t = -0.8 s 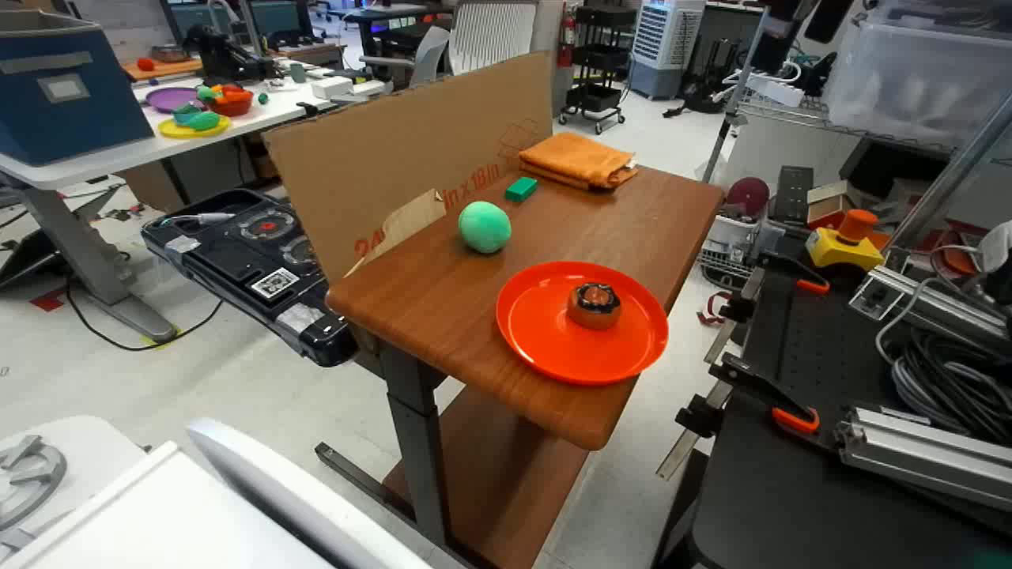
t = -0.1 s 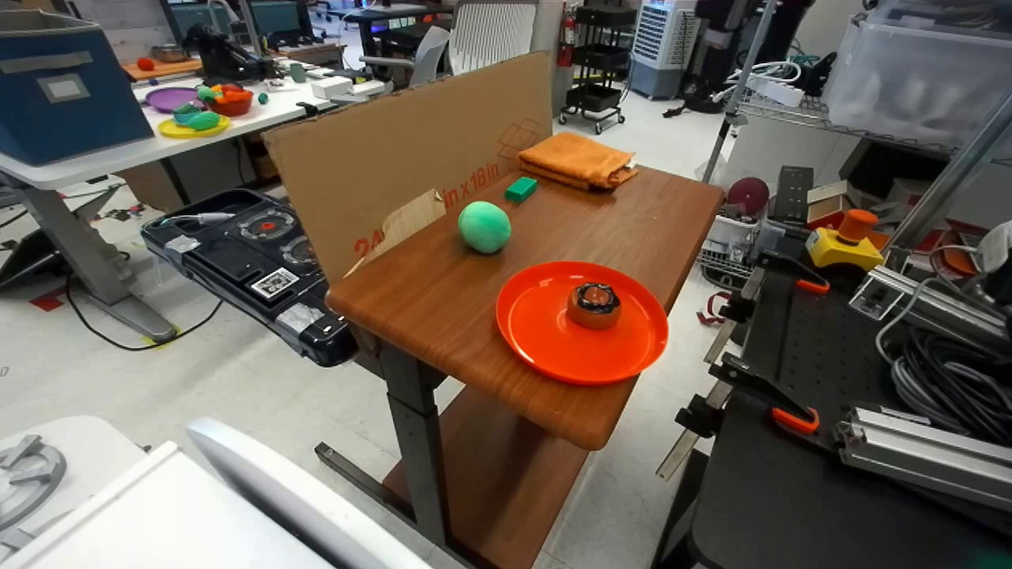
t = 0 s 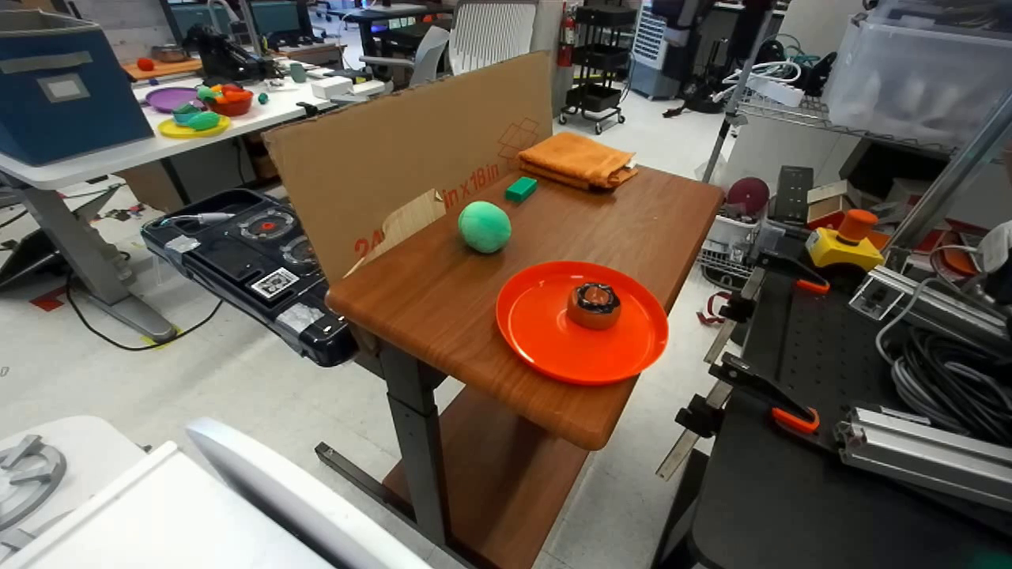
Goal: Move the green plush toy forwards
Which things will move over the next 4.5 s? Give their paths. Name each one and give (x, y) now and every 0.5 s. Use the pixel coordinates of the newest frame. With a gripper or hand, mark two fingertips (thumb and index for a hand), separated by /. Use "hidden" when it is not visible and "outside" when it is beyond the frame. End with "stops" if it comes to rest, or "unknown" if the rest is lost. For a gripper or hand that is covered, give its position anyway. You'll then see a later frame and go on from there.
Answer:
green plush ball: (484, 226) (484, 226) (484, 226) (482, 227) (480, 228) (479, 226) (498, 211) (576, 199) (633, 211) (654, 215)
human hand: outside (958, 139)/(941, 151) (931, 168)/(916, 182) (949, 171)/(931, 188) (966, 175)/(947, 194) (980, 179)/(960, 199) outside outside outside outside
gripper: (735, 55)/(676, 74) (599, 93)/(531, 106) (529, 151)/(460, 170) (514, 179)/(450, 203) (511, 208)/(452, 235) (494, 226)/(467, 239) (503, 209)/(487, 217) (586, 200)/(572, 209) (650, 214)/(635, 223) (678, 205)/(635, 230)

